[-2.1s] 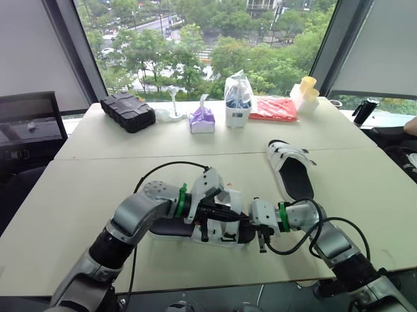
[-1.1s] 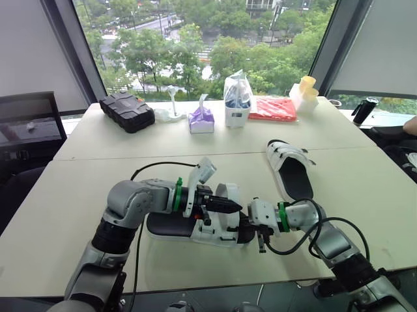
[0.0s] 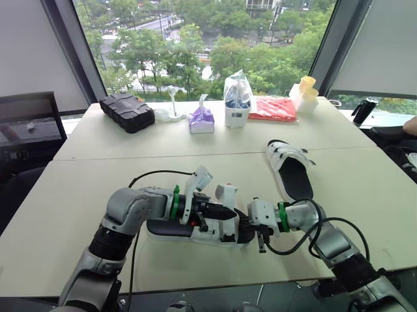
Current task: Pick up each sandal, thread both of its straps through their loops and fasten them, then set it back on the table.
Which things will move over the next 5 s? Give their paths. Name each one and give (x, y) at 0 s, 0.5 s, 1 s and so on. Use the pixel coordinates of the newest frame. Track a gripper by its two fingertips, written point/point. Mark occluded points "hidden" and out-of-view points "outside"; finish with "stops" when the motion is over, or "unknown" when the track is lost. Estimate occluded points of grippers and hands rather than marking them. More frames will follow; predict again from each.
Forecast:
left gripper: (237, 213)/(237, 216) (235, 213)/(235, 216) (235, 216)/(235, 218) (234, 224)/(233, 226) (235, 242)/(234, 245) (210, 234)/(211, 263) (216, 247)/(218, 277) (219, 250)/(222, 280) (225, 250)/(229, 279) (221, 265)/(223, 284) (209, 289)/(208, 292)

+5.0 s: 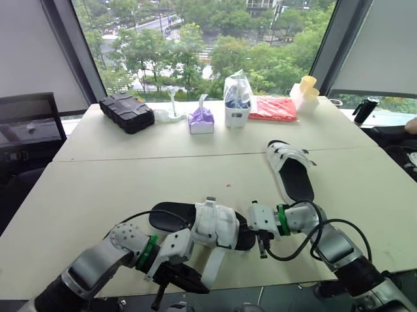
left gripper: (209, 289)/(208, 292) (209, 259)/(207, 262) (215, 234)/(213, 237) (223, 221)/(222, 225) (226, 211)/(227, 219) (225, 199)/(231, 214) (225, 188)/(235, 207) (226, 183)/(235, 200) (224, 187)/(233, 202) (227, 197)/(231, 205) (232, 197)/(232, 201)

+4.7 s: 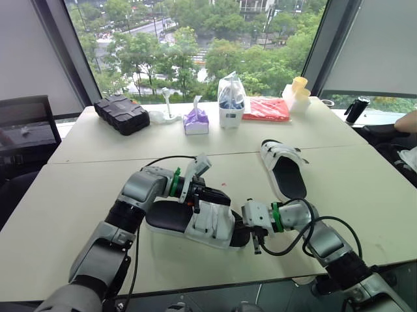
white sandal with black sole: (199, 224) (199, 224) (199, 224) (199, 224) (199, 224) (202, 224) (205, 224) (208, 224) (210, 223) (210, 213) (197, 171)
left gripper: (230, 200)/(230, 204) (234, 195)/(234, 198) (234, 190)/(234, 194) (227, 188)/(230, 195) (218, 187)/(225, 204) (210, 185)/(218, 205) (204, 182)/(209, 205) (205, 182)/(207, 207) (230, 199)/(224, 214) (227, 205)/(225, 209) (201, 151)/(200, 155)
right gripper: (225, 226)/(225, 229) (225, 226)/(225, 229) (225, 226)/(225, 229) (225, 226)/(225, 230) (225, 226)/(225, 230) (232, 227)/(232, 231) (241, 228)/(241, 231) (250, 225)/(251, 228) (262, 212)/(262, 214) (262, 210)/(263, 213) (255, 210)/(256, 213)

